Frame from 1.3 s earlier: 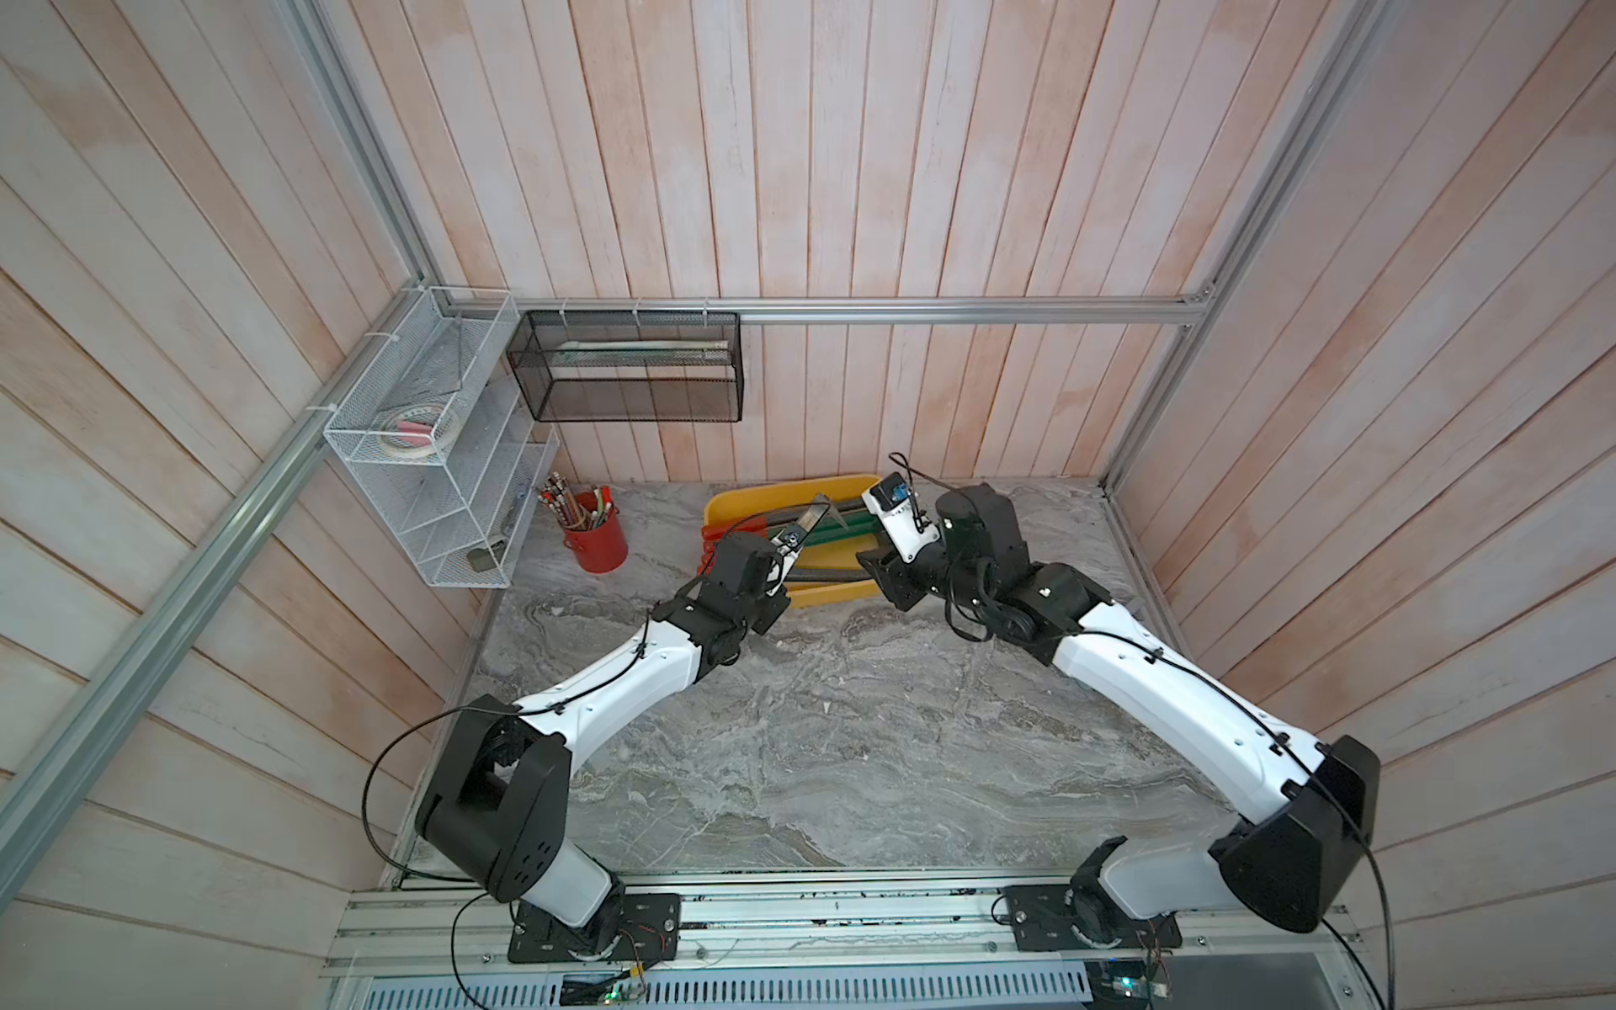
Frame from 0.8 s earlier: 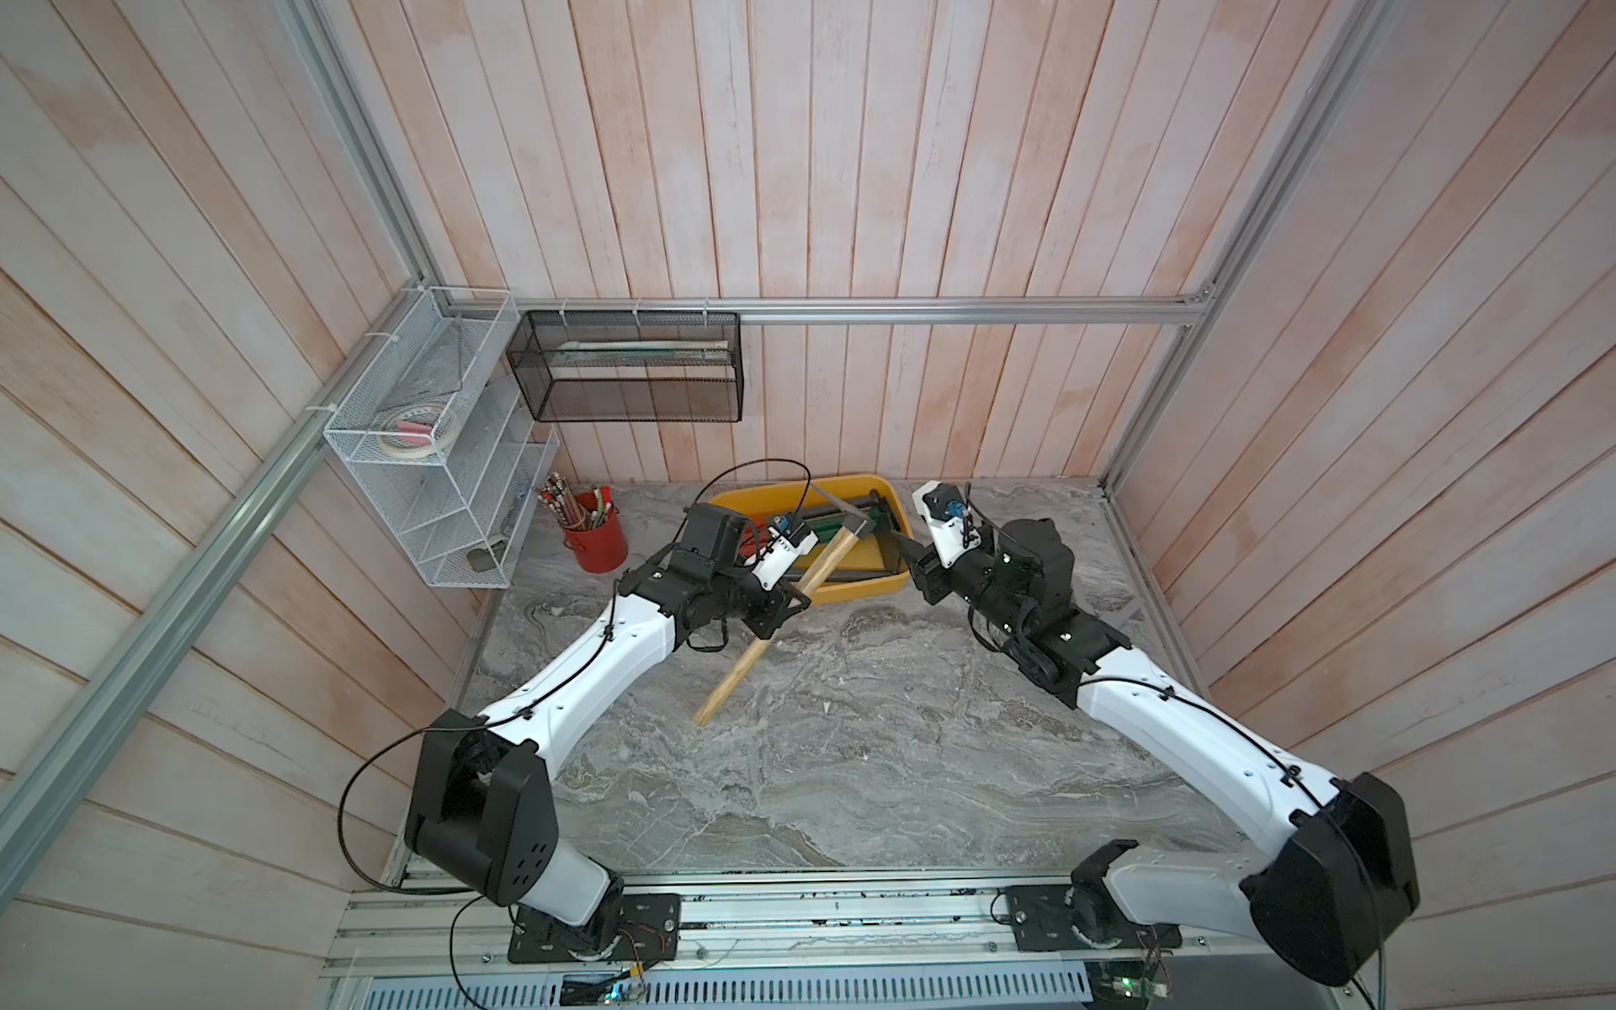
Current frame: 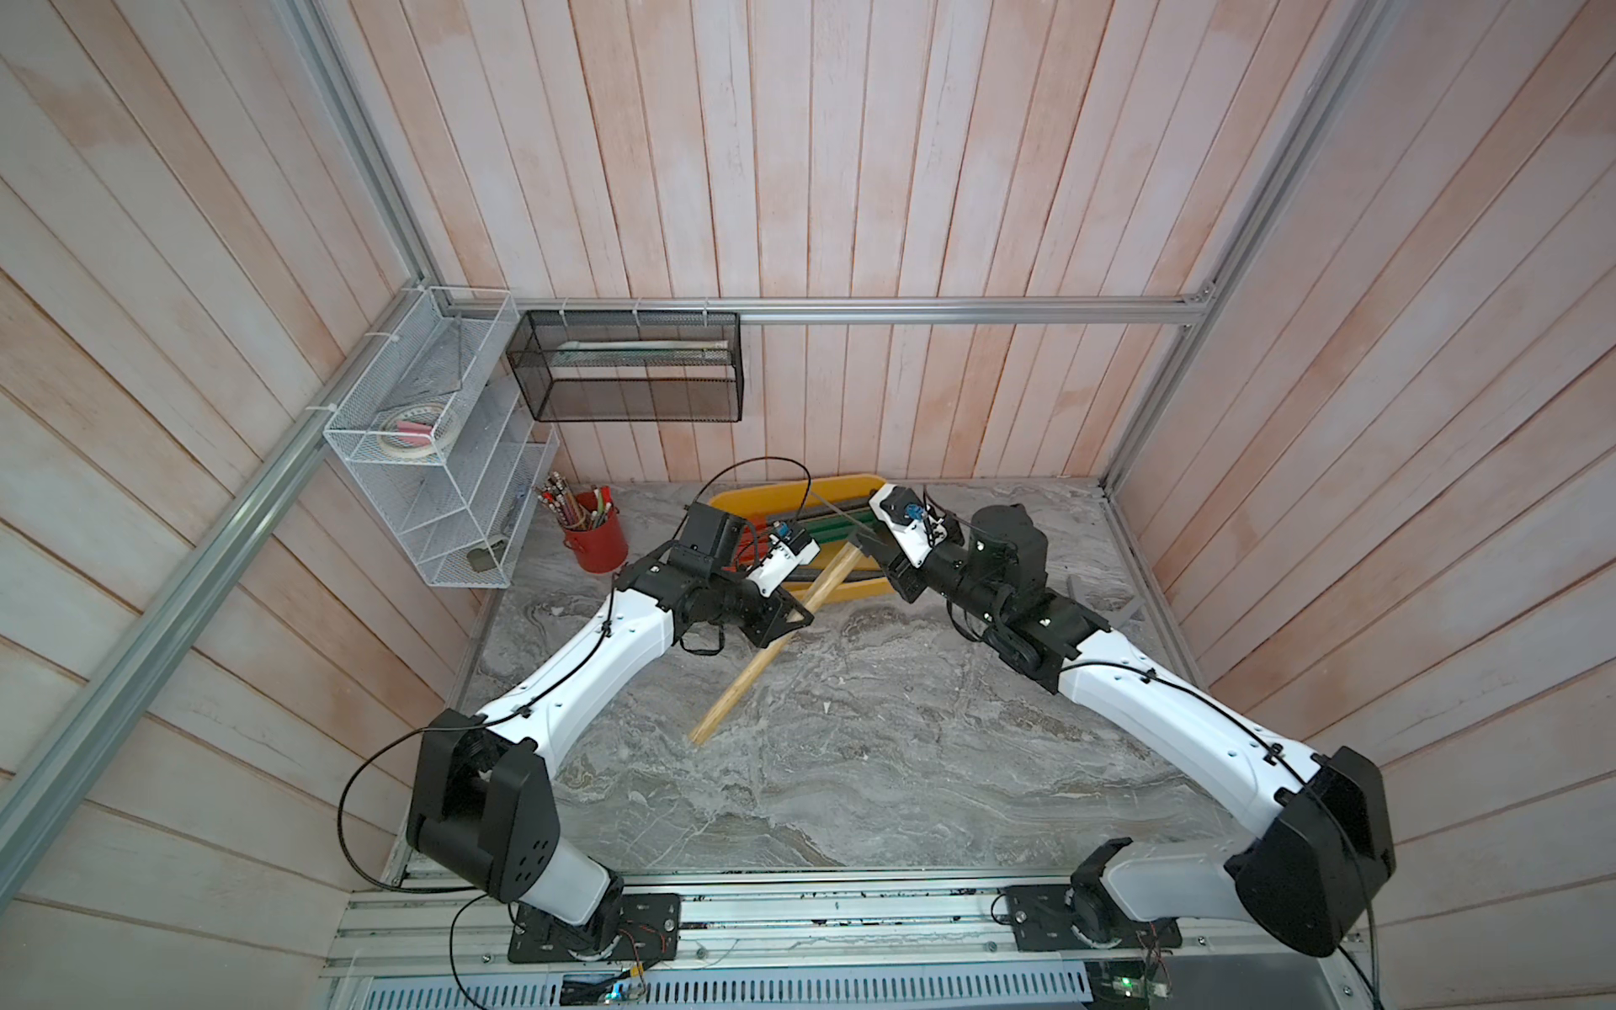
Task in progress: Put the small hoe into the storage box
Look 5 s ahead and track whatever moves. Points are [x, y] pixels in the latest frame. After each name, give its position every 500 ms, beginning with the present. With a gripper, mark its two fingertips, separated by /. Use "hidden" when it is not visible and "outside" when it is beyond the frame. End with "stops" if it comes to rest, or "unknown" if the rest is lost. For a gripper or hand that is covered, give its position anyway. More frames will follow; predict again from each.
small wooden-handled hoe: [783, 624] [784, 625] [783, 623] [782, 596] [817, 538] [816, 540] [812, 545] [805, 554] [801, 560] stops
robot's left gripper: [803, 613]/[810, 620] [805, 613]/[812, 620] [809, 612]/[816, 618] [754, 538]/[806, 574] [692, 503]/[758, 527] [685, 504]/[752, 526] [689, 508]/[754, 530] stops
robot's right gripper: [859, 535]/[882, 510] [850, 540]/[871, 515] [858, 518]/[859, 516] [859, 510]/[861, 509] [886, 496]/[887, 496] [880, 496]/[881, 496] [880, 500]/[881, 499] [879, 527]/[880, 526] [874, 523]/[888, 518] [858, 497]/[874, 491] [858, 525]/[871, 521]

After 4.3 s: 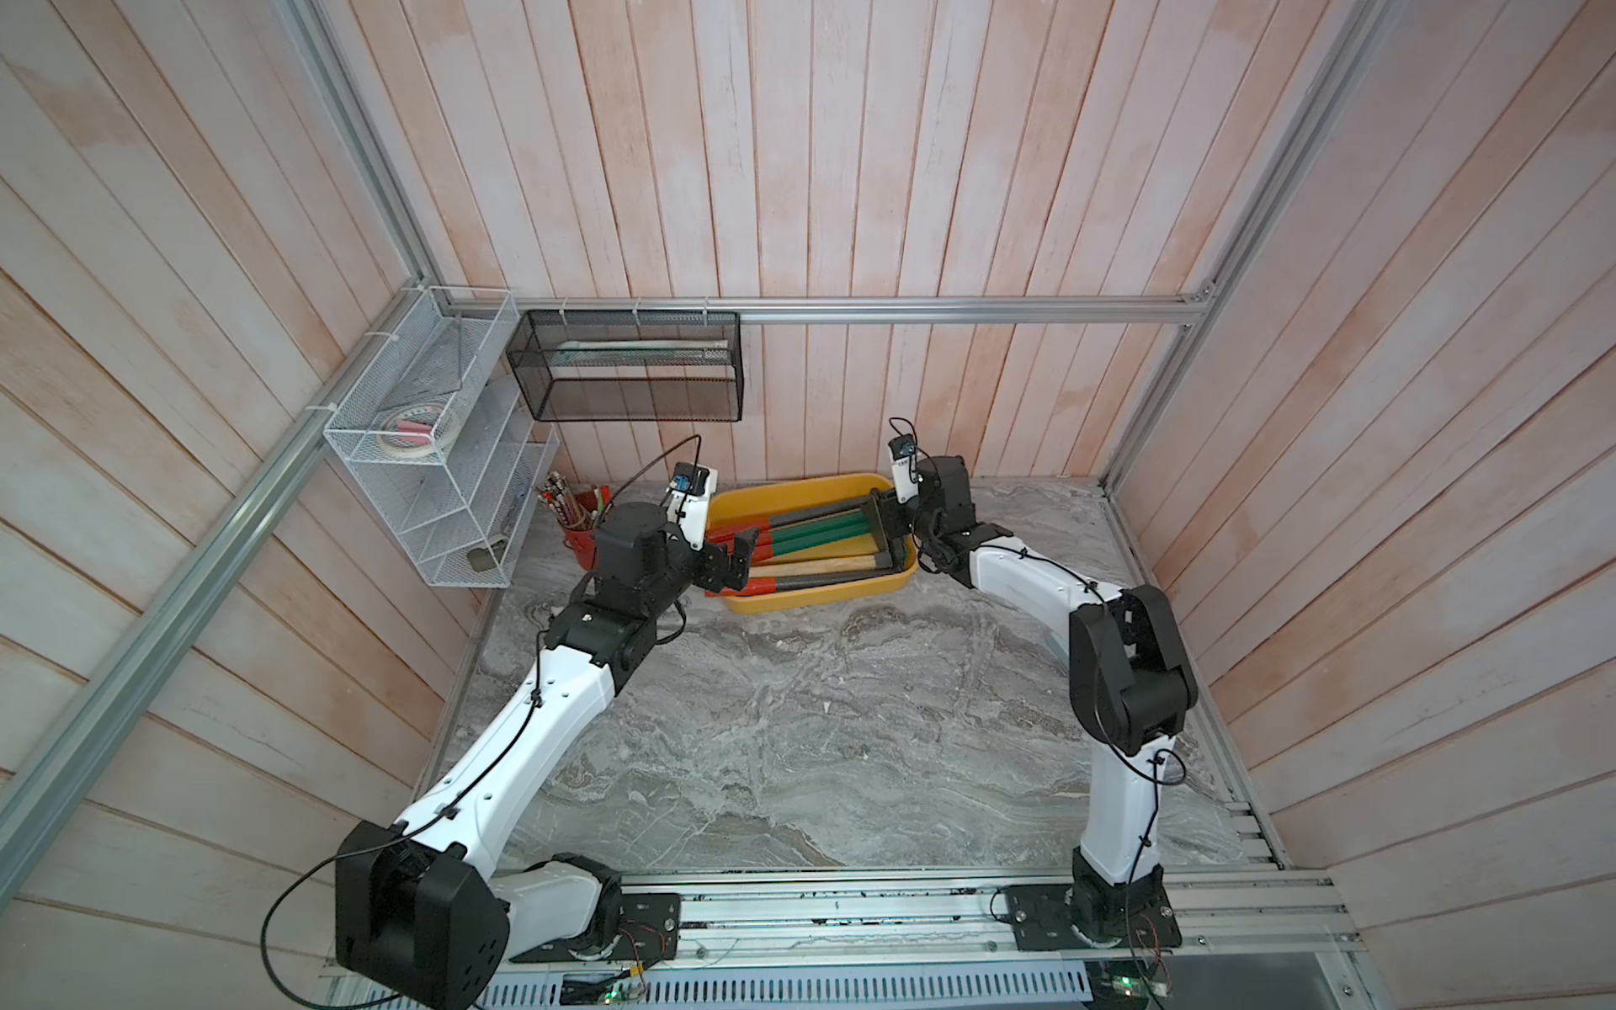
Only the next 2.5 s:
robot's left gripper: [693, 512]/[757, 532] [699, 514]/[760, 529] [694, 521]/[754, 533] [622, 572]/[682, 565] [596, 585]/[659, 581] [593, 615]/[654, 612]
robot's right gripper: [881, 494]/[897, 489] [845, 522]/[858, 517] [862, 518]/[875, 515] [922, 494]/[980, 483] [1010, 580]/[1070, 587] [1039, 612]/[1102, 624]

